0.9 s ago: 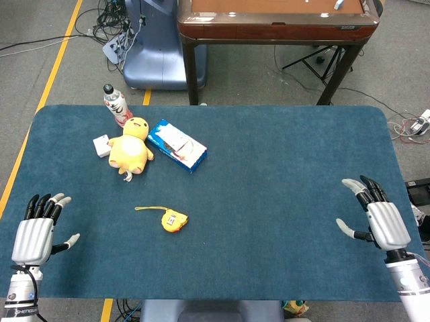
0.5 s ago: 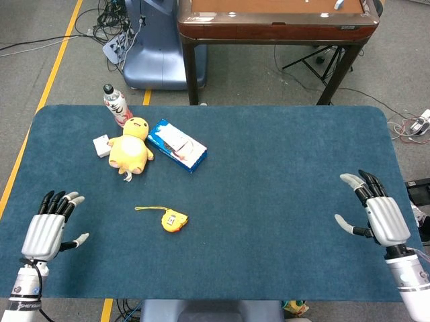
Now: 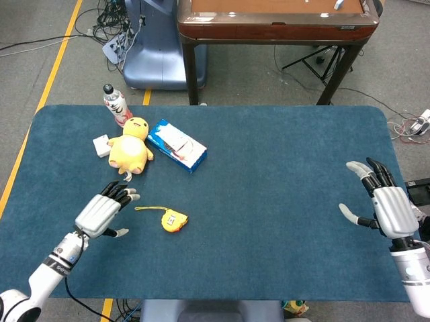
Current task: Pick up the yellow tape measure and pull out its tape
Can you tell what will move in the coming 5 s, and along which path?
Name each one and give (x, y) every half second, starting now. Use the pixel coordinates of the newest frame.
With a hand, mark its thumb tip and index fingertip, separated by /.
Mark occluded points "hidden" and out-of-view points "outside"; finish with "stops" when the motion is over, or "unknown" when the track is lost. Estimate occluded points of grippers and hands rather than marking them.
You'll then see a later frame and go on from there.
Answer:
yellow tape measure: (173, 220) (173, 220) (173, 220) (173, 220) (174, 222) (172, 210) (179, 201) (187, 196) (194, 199) (197, 199) (198, 199)
left hand: (128, 230)/(140, 197) (152, 227)/(168, 198) (162, 231)/(179, 204) (166, 234)/(182, 208) (170, 235)/(182, 211) (170, 224)/(178, 199) (178, 215)/(184, 188) (186, 212)/(192, 183) (193, 214)/(198, 185) (196, 215)/(202, 186) (197, 215)/(202, 186)
right hand: (339, 205)/(346, 164) (339, 207)/(346, 168) (343, 211)/(351, 172) (348, 212)/(356, 173) (350, 213)/(359, 174) (328, 210)/(329, 179) (281, 204)/(278, 180) (239, 202)/(235, 182) (221, 204)/(217, 184) (215, 206)/(210, 186) (212, 206)/(208, 187)

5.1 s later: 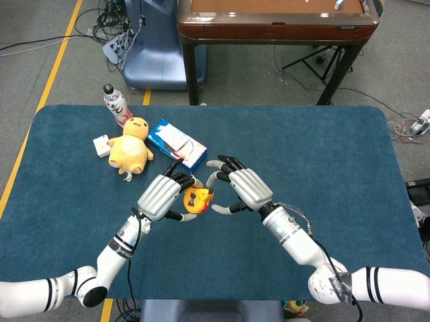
yellow tape measure: (198, 199) (198, 200) (196, 199) (192, 199) (190, 199) (190, 198) (190, 198) (187, 197) (180, 201) (172, 210) (165, 211)
left hand: (197, 215)/(202, 186) (197, 215)/(203, 186) (195, 215)/(201, 186) (192, 214)/(197, 185) (189, 214)/(194, 186) (189, 214)/(194, 186) (188, 213)/(194, 185) (186, 213)/(191, 185) (176, 216)/(183, 188) (166, 225)/(173, 199) (158, 225)/(166, 200)
right hand: (212, 206)/(208, 187) (209, 207)/(206, 188) (210, 208)/(207, 189) (212, 209)/(209, 193) (214, 208)/(214, 196) (215, 205)/(217, 197) (216, 198)/(217, 194) (218, 194)/(219, 192) (230, 194)/(231, 191) (253, 192)/(253, 189) (273, 186)/(273, 183)

